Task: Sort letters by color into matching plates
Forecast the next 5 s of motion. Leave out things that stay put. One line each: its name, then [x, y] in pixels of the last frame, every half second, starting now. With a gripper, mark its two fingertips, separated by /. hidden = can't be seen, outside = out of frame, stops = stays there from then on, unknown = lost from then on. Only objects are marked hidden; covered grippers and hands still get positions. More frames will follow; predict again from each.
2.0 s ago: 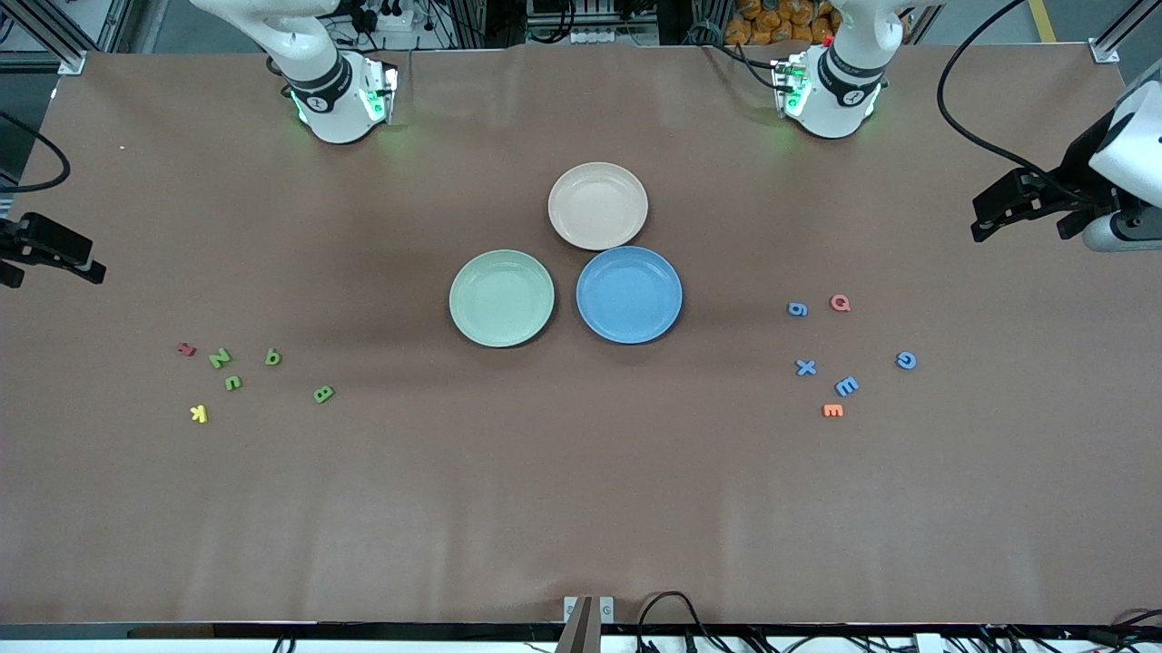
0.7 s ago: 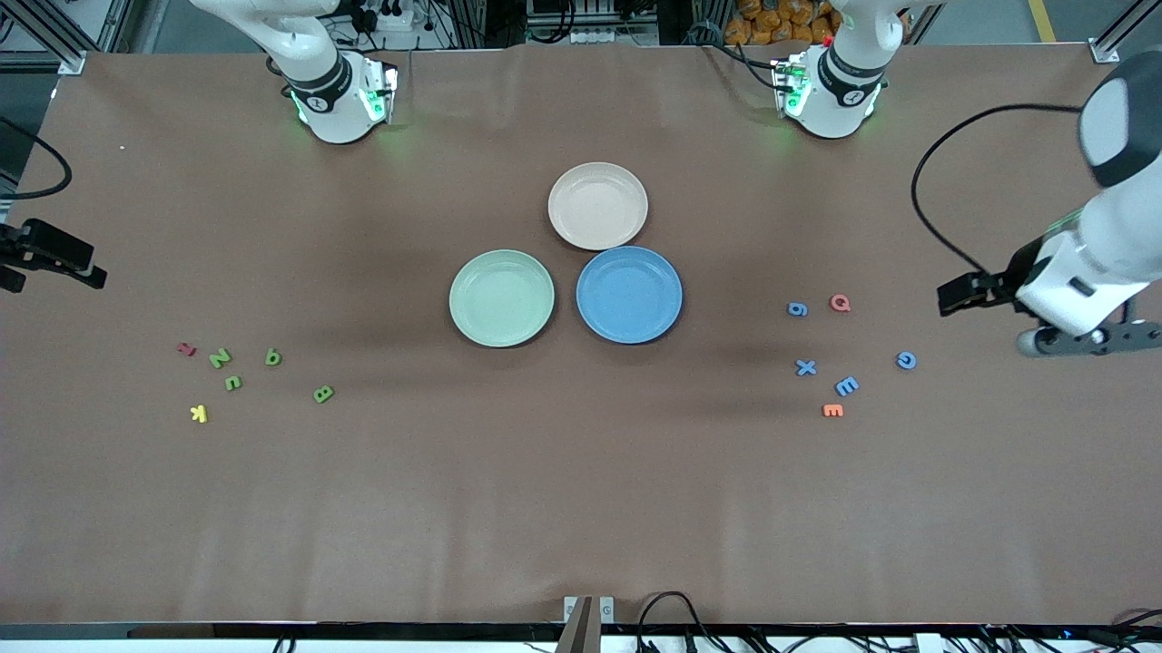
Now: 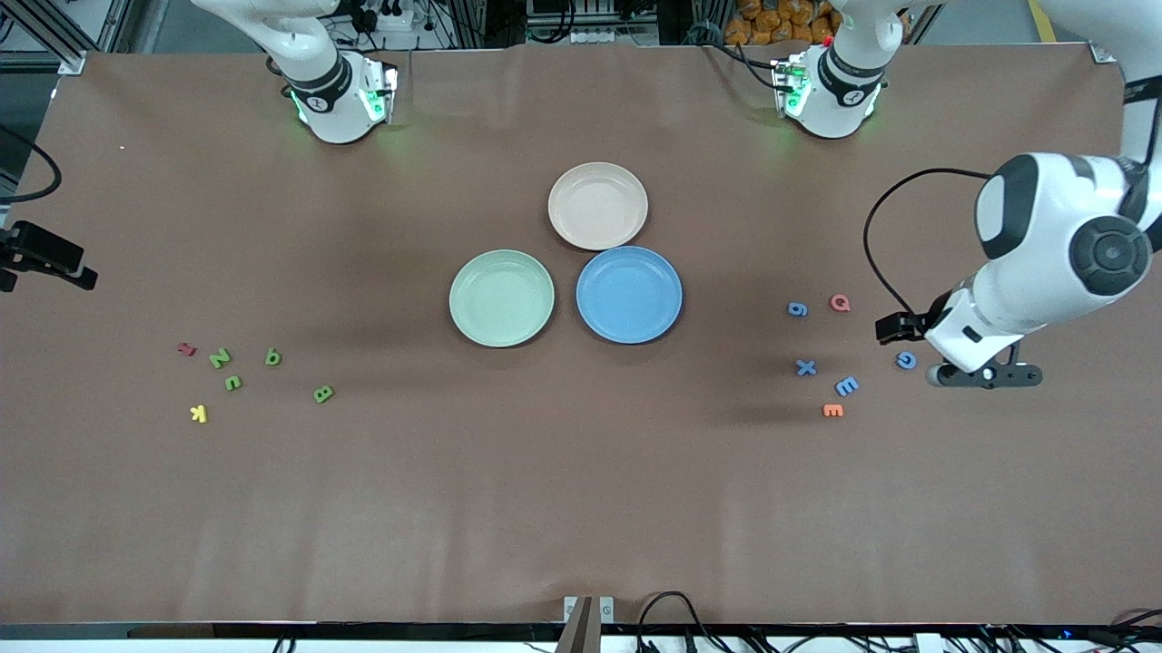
robot's left gripper: [883, 340]/[941, 340] [872, 339]/[925, 353] [862, 354]/[908, 380] [857, 364]/[901, 395] [849, 372]/[890, 404] [841, 379]/[882, 410] [839, 380]/[876, 408] [836, 377]/[870, 403] [835, 375]/[867, 401] [831, 376]/[859, 400] [832, 378]/[856, 398]
robot's right gripper: [19, 285]/[93, 283] [24, 276]/[96, 274] [27, 271]/[95, 269] [28, 290]/[96, 292] [64, 327]/[122, 335] [135, 362]/[183, 383] [203, 394]/[242, 423] [257, 384]/[291, 415] [294, 389]/[321, 424] [305, 382]/[330, 417] [312, 372]/[336, 407]

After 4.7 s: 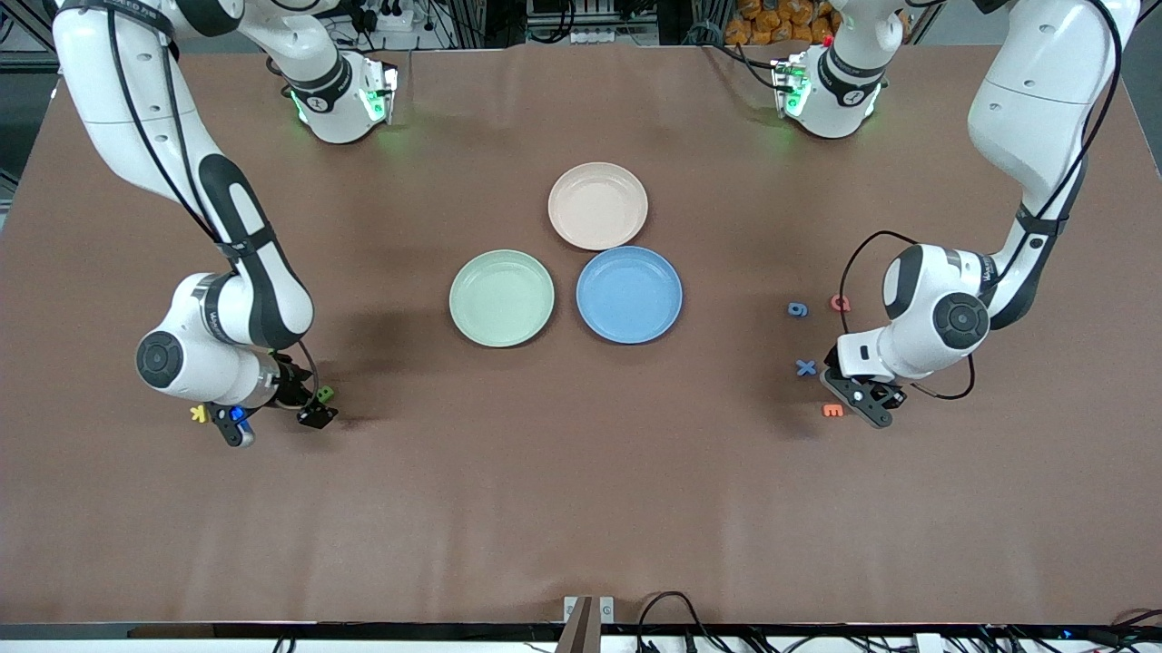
robot's left gripper: [832, 377]/[858, 399] [834, 380]/[854, 397] [838, 385]/[850, 395] [821, 388]/[833, 398] [782, 367]/[794, 377] [729, 342]/[742, 351] [678, 319]/[691, 326] [644, 302]/[657, 308] [615, 287]/[629, 292] [605, 289]/[647, 302] [645, 319]/[693, 327]
robot's right gripper: [308, 378]/[333, 413] [313, 371]/[337, 406] [320, 380]/[334, 400] [324, 385]/[332, 397] [323, 386]/[332, 398] [317, 392]/[324, 404] [313, 393]/[321, 406] [313, 396]/[320, 408] [321, 397]/[329, 409] [345, 386]/[354, 397] [380, 374]/[391, 384]

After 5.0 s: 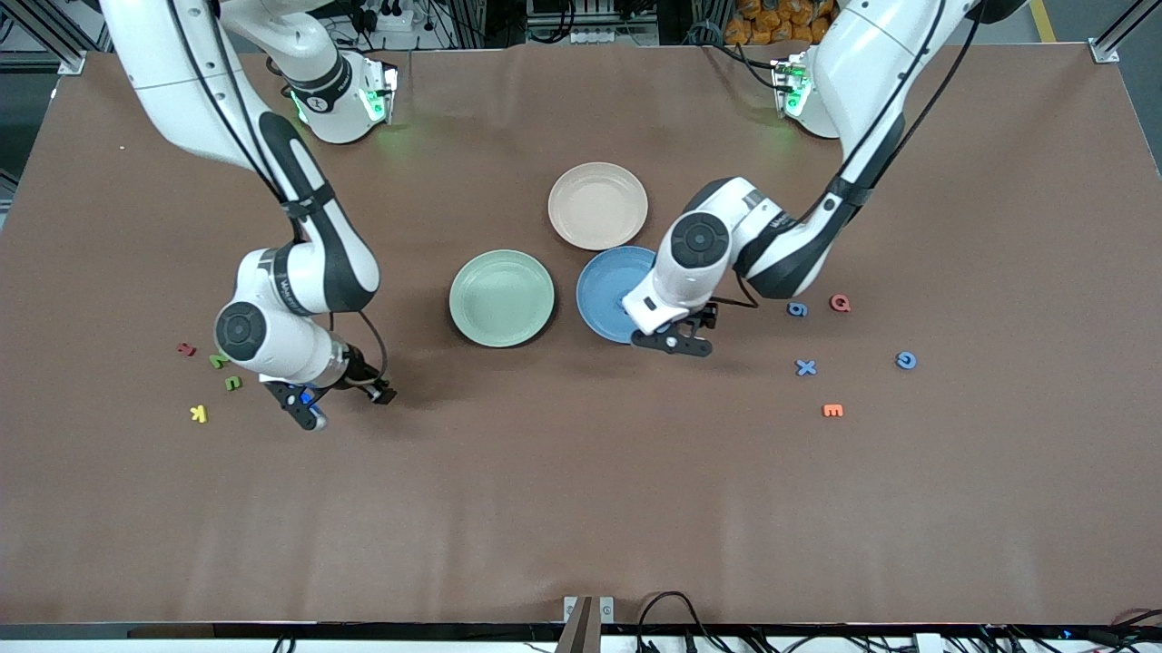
robot's left gripper: [640, 317]/[688, 325] [673, 333]/[722, 340] [693, 343]/[742, 351] [719, 352]/[768, 363] [756, 365]/[806, 370] [770, 369]/[819, 370] [773, 374]/[821, 374] [792, 373]/[840, 375] [789, 369]/[836, 370] stops
robot's right gripper: [376, 376]/[386, 387] [435, 349]/[447, 359] [489, 318]/[502, 326] [516, 296]/[529, 303] [518, 294]/[532, 301] [503, 294]/[532, 310] [479, 307]/[519, 326] [386, 355]/[427, 374] [281, 382]/[323, 400] [220, 389]/[266, 397] [234, 383]/[280, 385]

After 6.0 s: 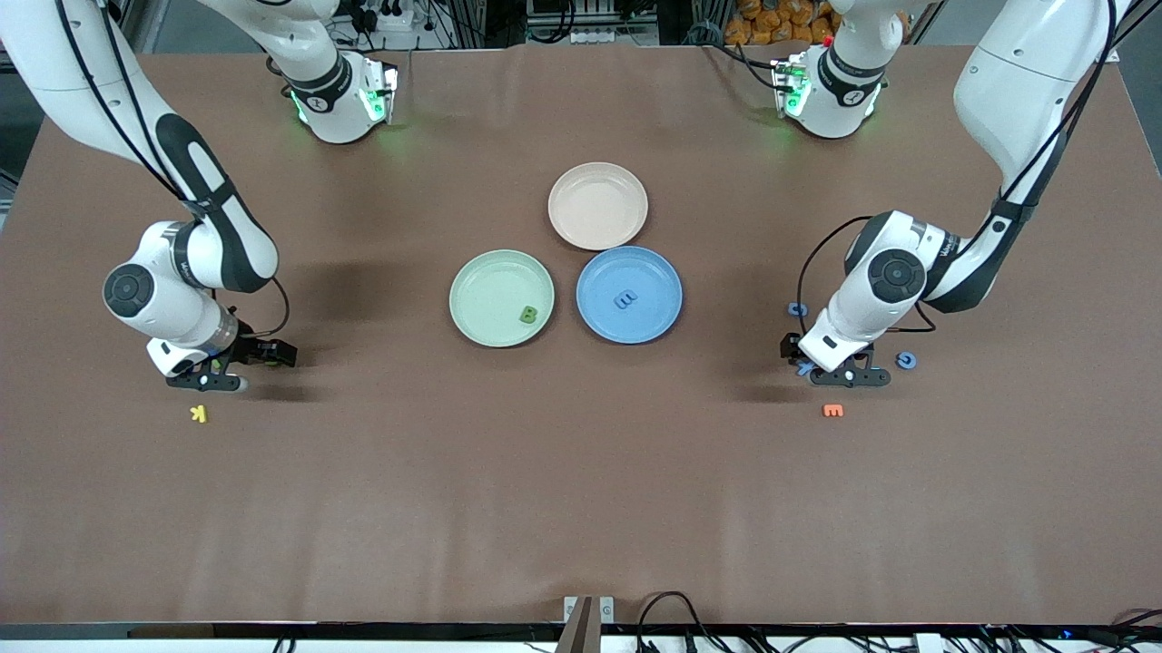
green lowercase letter b: hidden [272, 357] hidden hidden hidden hidden [463, 299] [476, 304] stops
blue letter X: [804, 366] [804, 366] [804, 368] [804, 369] [804, 370] [804, 372] [804, 375] [793, 377] [773, 375] hidden hidden
robot's left gripper: [792, 360]/[833, 361] [790, 360]/[829, 361] [793, 364]/[827, 365] [795, 365]/[825, 366] [795, 368]/[820, 368] [798, 369]/[815, 370] [797, 374]/[815, 375] [786, 377]/[804, 378] [766, 373]/[785, 373] [735, 361]/[753, 361] [704, 349]/[722, 347]
robot's right gripper: [248, 359]/[291, 362] [255, 356]/[287, 359] [263, 356]/[277, 357] [273, 356]/[286, 358] [339, 344]/[352, 346] [415, 320]/[428, 323] [459, 299]/[472, 302] [466, 294]/[490, 300] [444, 298]/[487, 310] [366, 337]/[411, 343] [278, 364]/[327, 357]

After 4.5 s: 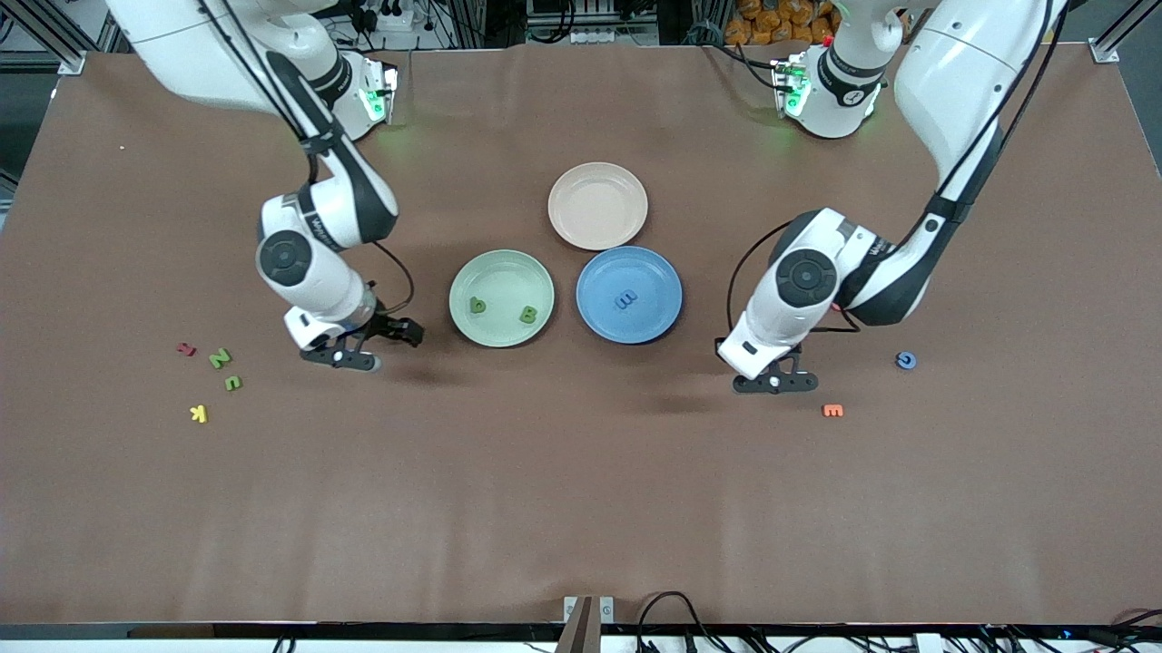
robot's left gripper: [735, 362]/[754, 361] [704, 349]/[722, 348] [670, 332]/[688, 330] [641, 310]/[659, 307] [616, 286]/[633, 283] [606, 288]/[643, 281] [636, 320]/[684, 313] [678, 335]/[730, 333] [734, 344]/[789, 345] [765, 349]/[818, 348] [807, 349]/[859, 350]
robot's right gripper: [367, 337]/[412, 343] [280, 364]/[329, 356] [203, 367]/[254, 354] [194, 387]/[245, 373] [200, 394]/[250, 380] [196, 392]/[246, 380] [205, 392]/[254, 381] [205, 390]/[254, 382] [205, 390]/[254, 382] [207, 391]/[248, 384] [209, 390]/[239, 386]

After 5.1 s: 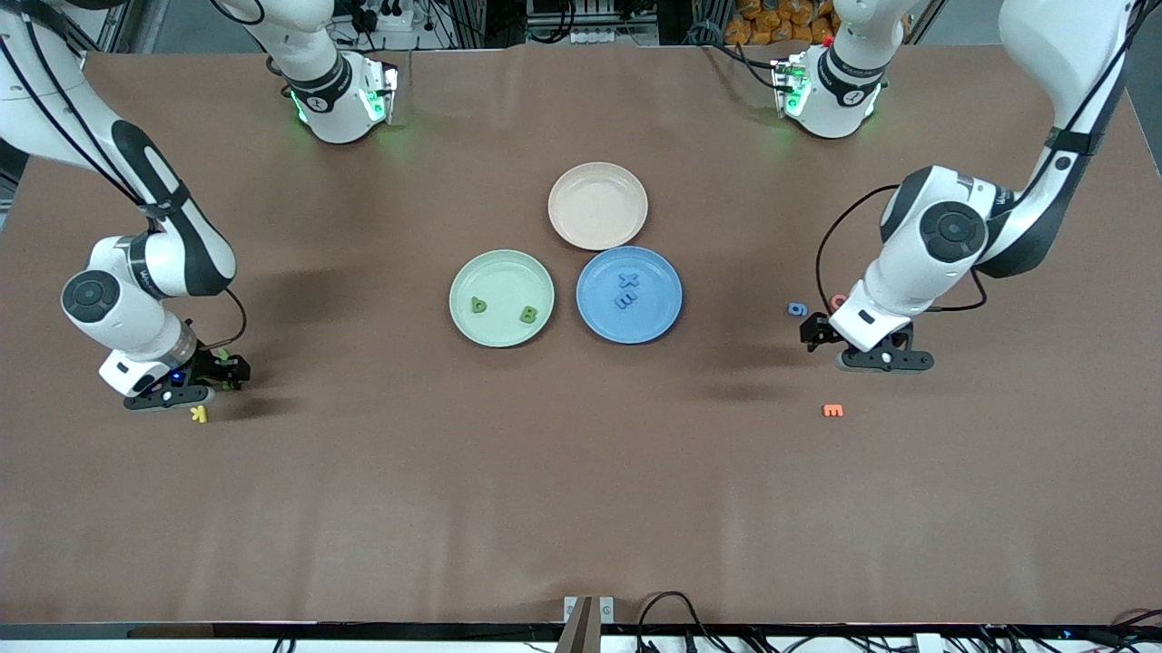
robot's left gripper: [812, 348]/[864, 350] [844, 344]/[898, 354] [868, 345]/[921, 356] [881, 358]/[930, 367] [893, 359]/[933, 365] [895, 358]/[931, 363] [896, 357]/[928, 362] [899, 356]/[929, 361] [897, 356]/[926, 361] stops
robot's right gripper: [209, 390]/[238, 386] [210, 390]/[229, 387] [209, 389]/[222, 388] [208, 389]/[221, 388] [210, 390]/[224, 389] [221, 396]/[234, 395] [259, 397]/[273, 396] [305, 375]/[318, 375] [363, 355]/[376, 355] [424, 328]/[437, 328] [479, 301]/[491, 301]

